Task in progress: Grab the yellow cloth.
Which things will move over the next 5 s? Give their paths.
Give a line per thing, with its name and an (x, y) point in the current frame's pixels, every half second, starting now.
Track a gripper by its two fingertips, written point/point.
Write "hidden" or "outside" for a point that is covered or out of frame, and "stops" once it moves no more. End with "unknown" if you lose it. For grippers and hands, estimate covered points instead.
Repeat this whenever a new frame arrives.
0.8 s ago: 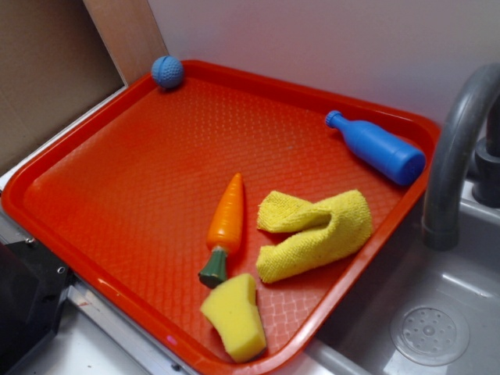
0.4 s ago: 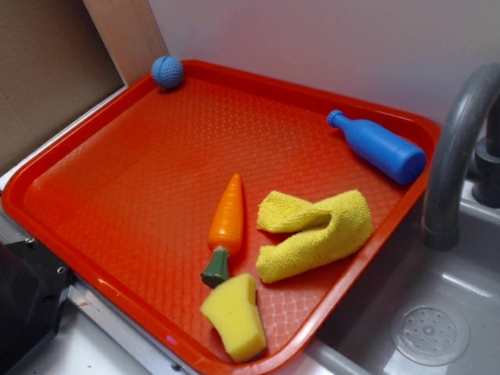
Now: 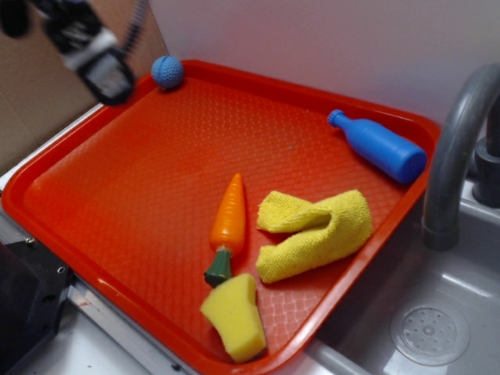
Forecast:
yellow cloth: (315, 233) (315, 233) (315, 233) (315, 233) (318, 231) (326, 228) (334, 225) (294, 214) (246, 201) (171, 156) (33, 53)
orange toy carrot: (228, 230) (228, 230) (228, 230) (228, 230) (228, 230) (228, 230) (228, 230) (211, 235) (147, 254) (124, 255) (120, 264)
robot's right gripper: (101, 52)/(120, 83) (261, 177)/(245, 254) (264, 184)/(245, 264) (262, 187)/(246, 262) (278, 210)/(268, 276) (282, 210)/(278, 272) (308, 209)/(311, 261) (270, 210)/(273, 236) (216, 192)/(220, 207) (141, 150)/(146, 162) (19, 64)/(31, 66)

